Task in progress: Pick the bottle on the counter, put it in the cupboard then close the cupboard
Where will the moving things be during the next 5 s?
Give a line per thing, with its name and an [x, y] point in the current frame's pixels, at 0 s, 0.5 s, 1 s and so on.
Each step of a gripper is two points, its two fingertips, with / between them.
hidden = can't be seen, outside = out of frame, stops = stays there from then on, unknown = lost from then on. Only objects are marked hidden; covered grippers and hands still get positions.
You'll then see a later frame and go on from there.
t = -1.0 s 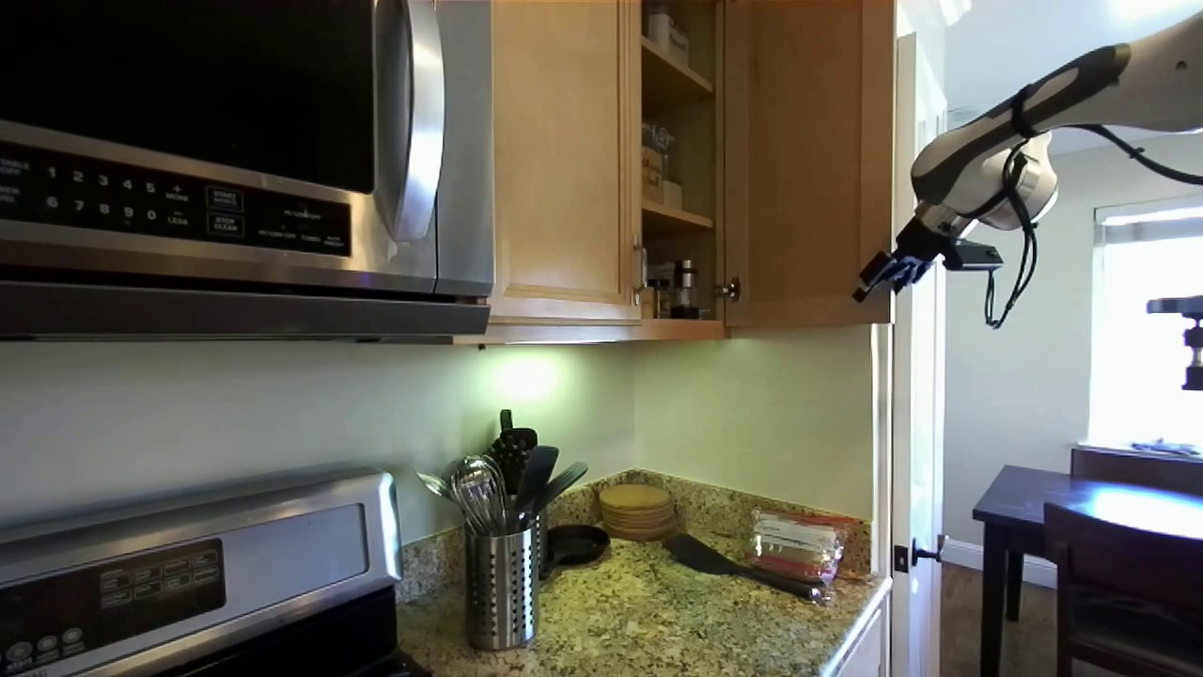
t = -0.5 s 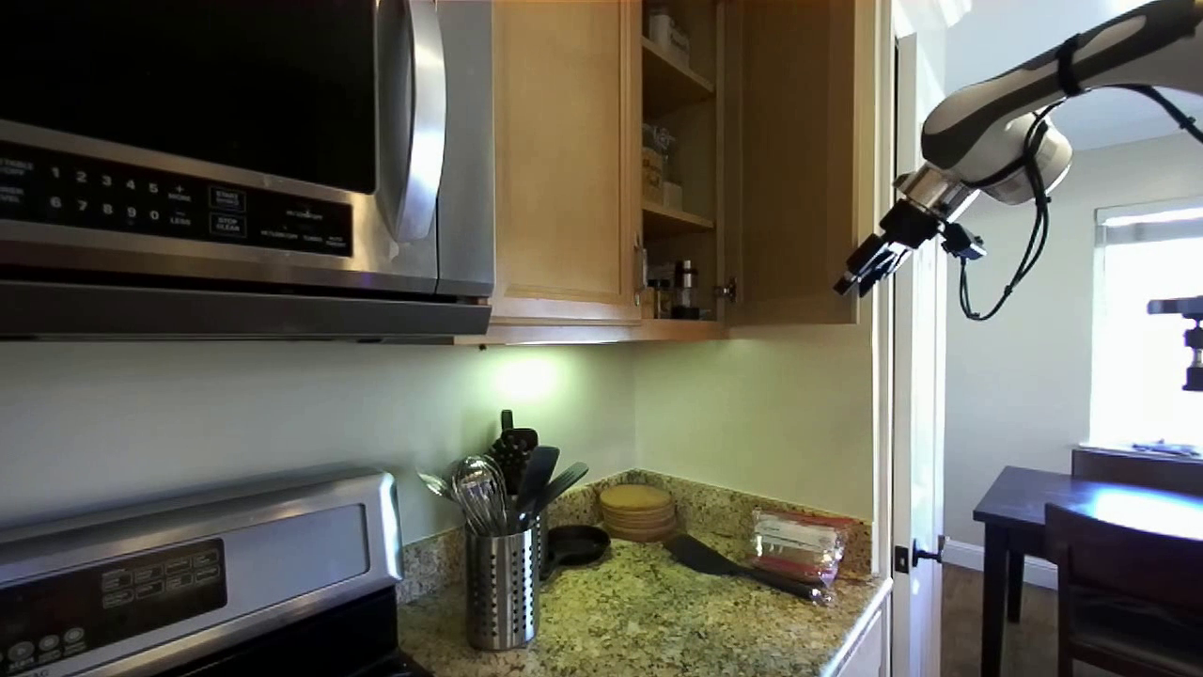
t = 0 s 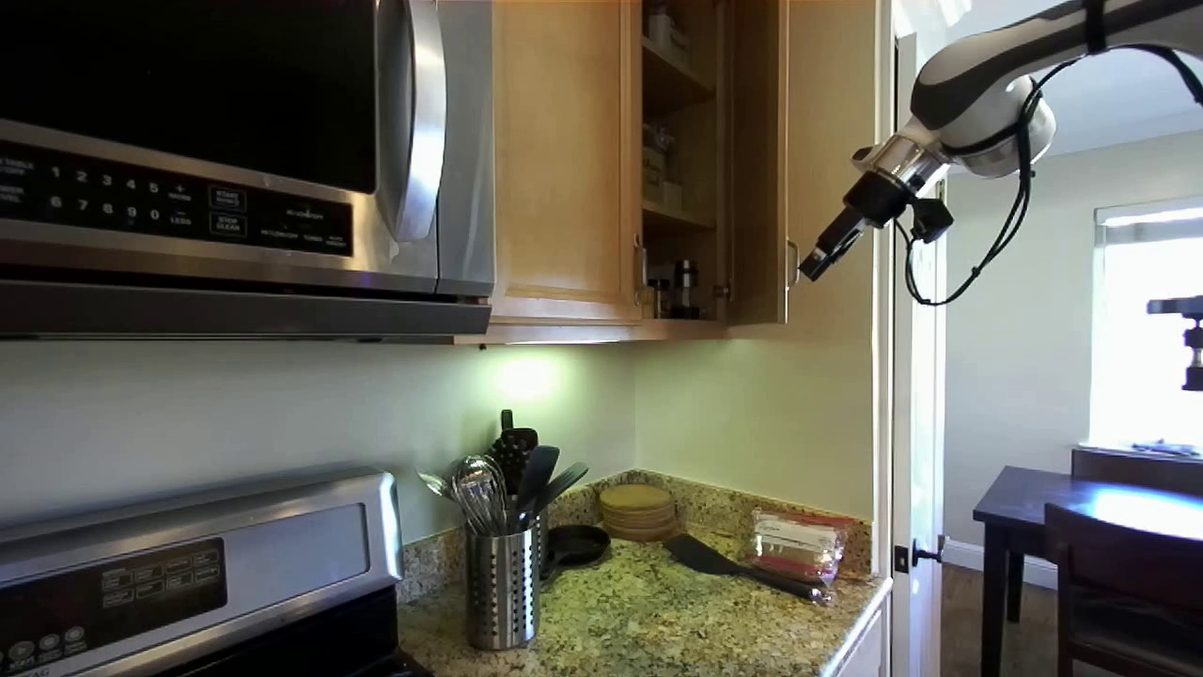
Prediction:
wooden cupboard door: [758, 164] [756, 164] [756, 164] [755, 164] [741, 164] [718, 164] [713, 164] [706, 164] [702, 164] [695, 164] [690, 164]
gripper: [810, 277]/[804, 273] [829, 303]/[816, 308] [814, 314]/[800, 317] [793, 305]/[791, 305] [763, 299]/[760, 299] [707, 308]/[705, 308] [710, 341]/[708, 342] [765, 356]/[760, 358] [774, 322]/[754, 326] [750, 287]/[727, 290] [712, 280]/[705, 281]

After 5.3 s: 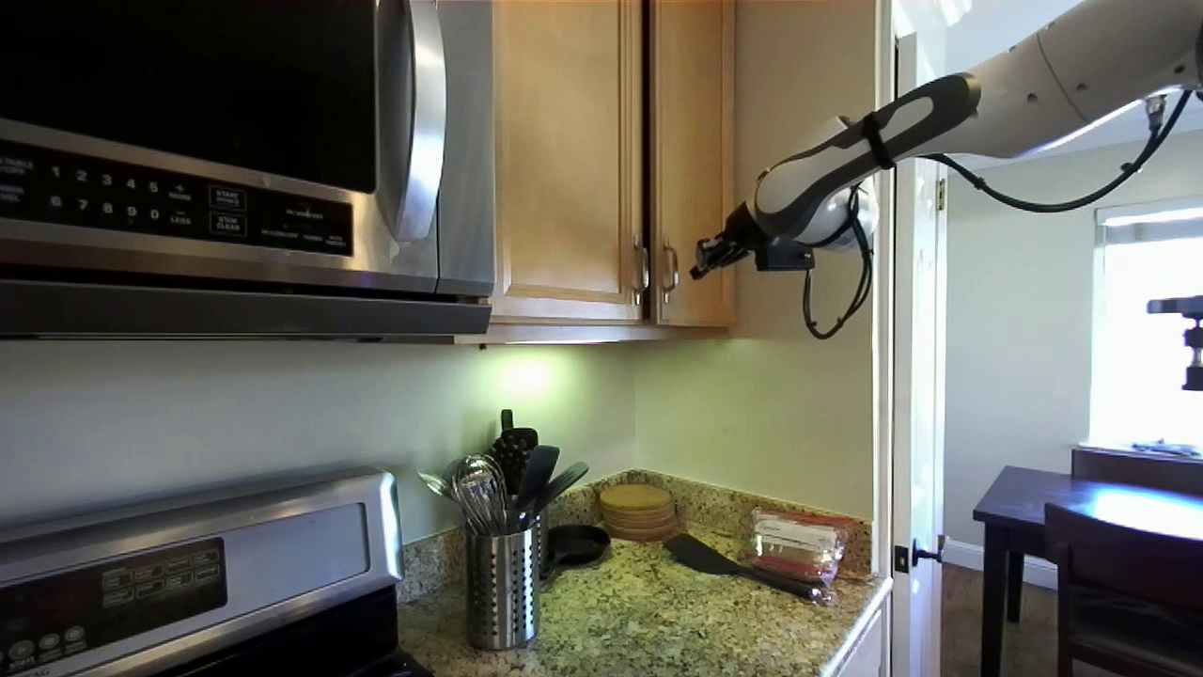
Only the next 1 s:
gripper: [696, 275]/[694, 275] [670, 266]/[667, 265] [672, 267]/[670, 267]

